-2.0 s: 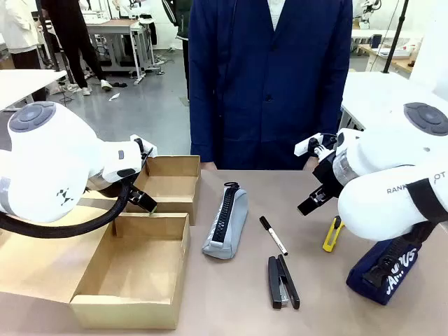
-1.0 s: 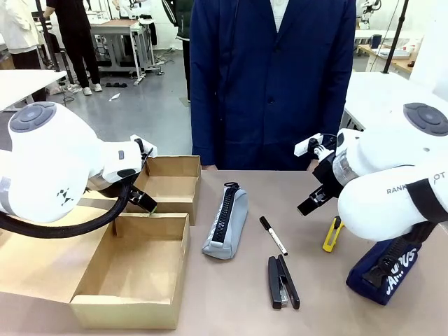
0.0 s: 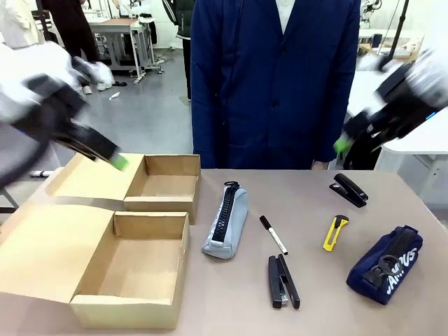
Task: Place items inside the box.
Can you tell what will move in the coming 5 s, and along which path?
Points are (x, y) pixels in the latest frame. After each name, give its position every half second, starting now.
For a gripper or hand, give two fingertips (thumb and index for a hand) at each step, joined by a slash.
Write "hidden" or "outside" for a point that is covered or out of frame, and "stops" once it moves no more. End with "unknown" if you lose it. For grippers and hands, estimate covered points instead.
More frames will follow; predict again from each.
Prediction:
black and silver stapler: (283, 282) (283, 282) (283, 282) (283, 282) (284, 281) (286, 279) (288, 276) (230, 220) (171, 165) (157, 186) (156, 187)
hand on the left: outside (216, 177)/(211, 186) (216, 176)/(211, 186) (215, 175)/(209, 185) (213, 173)/(208, 182) (212, 171)/(207, 180) (211, 169)/(206, 177) (195, 167)/(183, 172) (178, 165)/(160, 167) (166, 183)/(145, 191) (195, 165)/(189, 174)
hand on the right: (311, 174)/(316, 183) (311, 174)/(316, 183) (311, 173)/(316, 182) (302, 169)/(308, 176) (291, 191)/(301, 199) (282, 234)/(298, 244) (273, 276)/(295, 289) (269, 210)/(280, 221) (265, 145)/(265, 153) (300, 171)/(305, 179) (288, 170)/(293, 178)
robot's left gripper: (123, 167)/(99, 158) outside outside outside stops
robot's right gripper: (369, 148)/(339, 146) outside outside outside outside outside outside outside outside/(430, 167) (335, 228)/(298, 205) (319, 237)/(281, 215)

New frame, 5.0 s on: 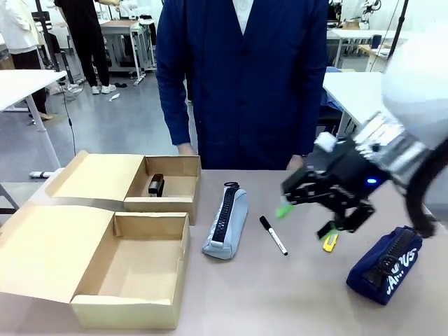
light grey pencil case: (226, 221) (226, 221) (226, 221) (226, 222) (226, 222) (226, 223) (224, 224) (234, 245) (276, 271) (330, 251) (326, 235)
yellow utility knife: (335, 233) (335, 233) (335, 233) (335, 233) (335, 233) (335, 233) (334, 221) (299, 169) (261, 138) (172, 161) hidden
hand on the left: (195, 165)/(189, 174) outside outside outside outside outside outside outside (255, 132)/(260, 142) (175, 163)/(169, 171) (158, 180)/(141, 188)
hand on the right: (288, 170)/(293, 178) (290, 172)/(295, 180) (292, 173)/(297, 181) (301, 183)/(310, 192) (315, 200)/(331, 210) (328, 216)/(351, 228) (332, 212)/(344, 221) (298, 166)/(305, 175) outside (291, 165)/(295, 169) (302, 171)/(307, 178)
robot's right gripper: (319, 237)/(281, 215) (251, 226)/(212, 212) (241, 228)/(205, 221) (238, 232)/(205, 225) (226, 228)/(220, 227) (231, 227)/(221, 225) (228, 227)/(225, 227) (233, 246)/(229, 246) (277, 272)/(272, 273) (341, 246)/(336, 245) (340, 245)/(335, 243)

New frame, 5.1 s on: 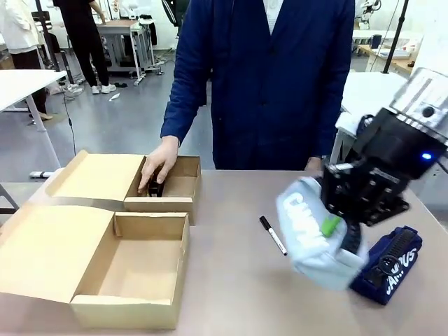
light grey pencil case: (322, 232) (256, 233) (189, 233) (135, 236) (128, 247) (122, 258) stops
white marker with black cap: (274, 236) (274, 236) (274, 236) (274, 236) (274, 236) (274, 236) (274, 236) (274, 236) (269, 220) (265, 204) (260, 188)
hand on the left: (159, 182)/(139, 190) outside outside outside outside outside outside outside outside outside (270, 192)/(264, 199)
robot's right gripper: (328, 236)/(323, 234) (193, 223)/(188, 221) (138, 233)/(134, 231) (139, 235)/(135, 233) (126, 250)/(122, 248) (130, 259)/(126, 258) (128, 269)/(124, 268) (145, 270)/(110, 261) (146, 270)/(110, 260) (147, 265)/(106, 254) (175, 244)/(126, 235)

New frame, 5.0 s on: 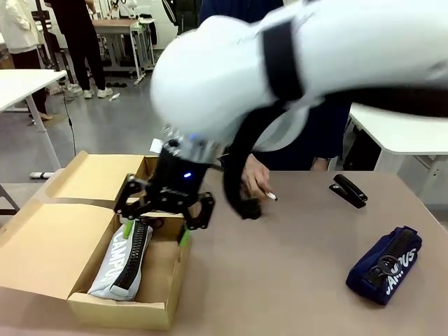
white marker with black cap: (260, 188) hidden hidden hidden (147, 186) stops
hand on the left: (270, 192)/(264, 199) (194, 176)/(183, 184) (177, 167)/(165, 173) (200, 161)/(190, 166) (222, 156)/(216, 159) outside outside outside outside (211, 172)/(205, 181) (213, 170)/(207, 179)
hand on the right: (311, 172)/(316, 181) (312, 173)/(317, 182) (310, 173)/(315, 182) (306, 173)/(311, 181) (302, 172)/(307, 181) (293, 171)/(298, 180) (291, 171)/(297, 180) (302, 173)/(310, 185) (320, 176)/(330, 191) (352, 214)/(374, 229) (377, 241)/(395, 259)
robot's right gripper: (175, 244)/(126, 235) (203, 252)/(150, 239) (249, 205)/(213, 175) (407, 168)/(416, 117) outside outside outside outside outside outside outside

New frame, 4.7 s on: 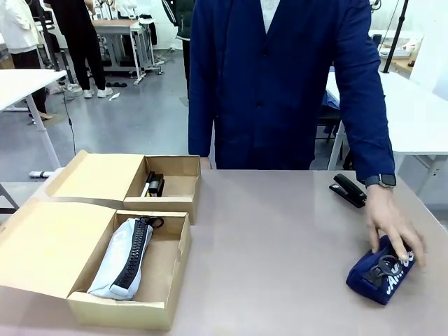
navy blue pencil case: (385, 265) (377, 256) (302, 176) (237, 148) (189, 165) (176, 179) (181, 183) stops
hand on the left: (211, 171)/(205, 180) (214, 169)/(209, 178) (249, 147)/(242, 159) (226, 130)/(218, 143) (184, 145)/(173, 148) (179, 167)/(164, 167) (188, 180)/(169, 183) outside outside outside outside
hand on the right: (374, 251)/(407, 263) (378, 234)/(387, 255) (291, 156)/(304, 176) (270, 133)/(274, 144) (295, 156)/(297, 164) (306, 170)/(311, 178) (304, 171)/(309, 179) (299, 170)/(304, 179) (294, 170)/(299, 179) stops
robot's right gripper: outside outside outside outside (417, 201)/(387, 180) (392, 196)/(367, 184) (376, 183)/(353, 181) (360, 187)/(339, 187) (359, 191)/(338, 192) (352, 193)/(345, 193) (352, 192)/(344, 192)

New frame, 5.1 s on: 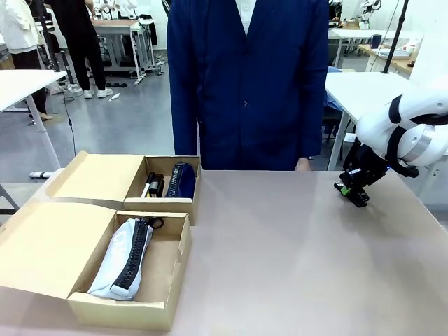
black stapler: (352, 191) (355, 186) (367, 196) (379, 207) (380, 217) (334, 227) (314, 232) (311, 231) (309, 231) (284, 228) (244, 222)
cardboard box with hinged lid: (132, 185) (132, 185) (143, 183) (155, 181) (164, 181) (163, 184) (162, 186) stops
hand on the left: outside (208, 171)/(201, 179) (195, 158)/(187, 168) (182, 144)/(173, 156) (175, 136)/(165, 148) (192, 145)/(178, 150) (199, 153)/(187, 154) (199, 155)/(189, 157) (203, 156)/(190, 159) outside outside
hand on the right: (295, 172)/(300, 181) (283, 168)/(288, 175) (252, 170)/(251, 184) (221, 173)/(213, 194) (195, 175)/(184, 201) (189, 176)/(188, 195) (187, 178)/(190, 194) (188, 182)/(192, 197) (190, 186)/(196, 204) (220, 182)/(228, 199) (267, 175)/(276, 185)
robot's right gripper: (353, 192)/(344, 192) (356, 187)/(347, 186) (392, 207)/(378, 201) (408, 211)/(394, 204) (373, 222)/(358, 217) (312, 232)/(295, 228) (315, 235)/(298, 231) (312, 233)/(295, 229) (310, 233)/(294, 229) (305, 232)/(289, 228) (275, 221)/(260, 217)

